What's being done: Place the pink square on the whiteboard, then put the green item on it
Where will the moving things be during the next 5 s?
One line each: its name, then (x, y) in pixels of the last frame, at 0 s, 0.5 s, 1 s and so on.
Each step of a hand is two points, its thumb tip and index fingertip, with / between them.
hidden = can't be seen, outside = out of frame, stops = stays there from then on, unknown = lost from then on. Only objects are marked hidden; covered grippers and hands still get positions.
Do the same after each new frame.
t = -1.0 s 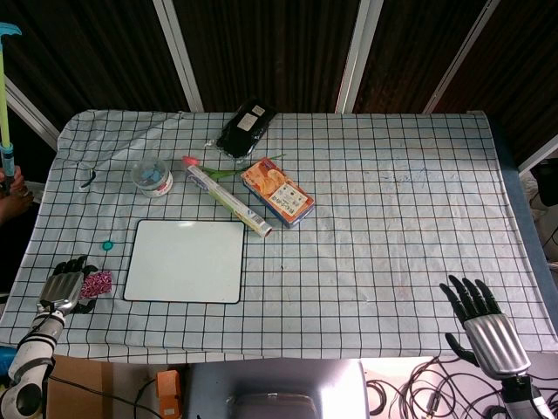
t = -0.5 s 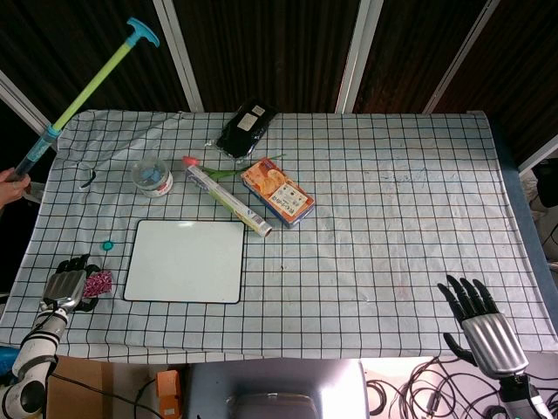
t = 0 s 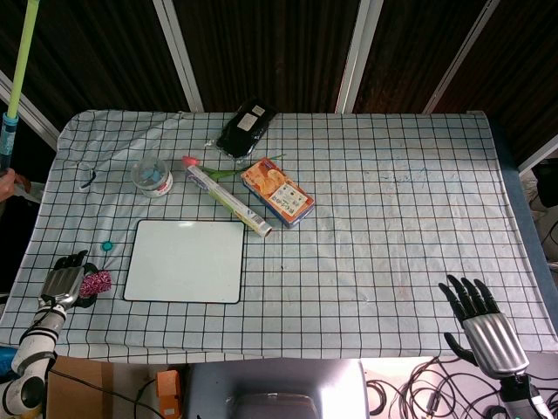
pink patterned square: (94, 283) (96, 280) (123, 278) (149, 273) (170, 271) (178, 271) stops
green and blue toy stick: (19, 74) (0, 150) (0, 151) stops
left robot hand: (94, 295)/(97, 271) (96, 290)/(98, 271) (121, 287)/(124, 270) (146, 281)/(149, 265) (168, 279)/(171, 262) (175, 283)/(180, 251) (154, 262)/(155, 227) (128, 250)/(130, 230) (116, 251)/(118, 237) (113, 251)/(114, 240) (110, 251)/(110, 241)

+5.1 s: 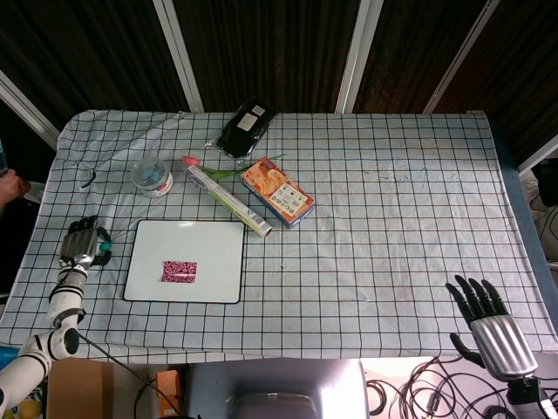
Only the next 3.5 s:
small round green magnet: (106, 246) (102, 245) (119, 254) (147, 270) (180, 268) stops
left robot hand: (109, 251)/(109, 241) (106, 251)/(106, 240) (122, 260)/(123, 248) (149, 277)/(152, 264) (181, 275)/(184, 263) (186, 274)/(190, 260) (171, 278)/(176, 250) (126, 278)/(128, 236)
right robot hand: (452, 333)/(446, 284) (451, 334)/(445, 284) (448, 335)/(441, 285) (443, 335)/(435, 286) stops

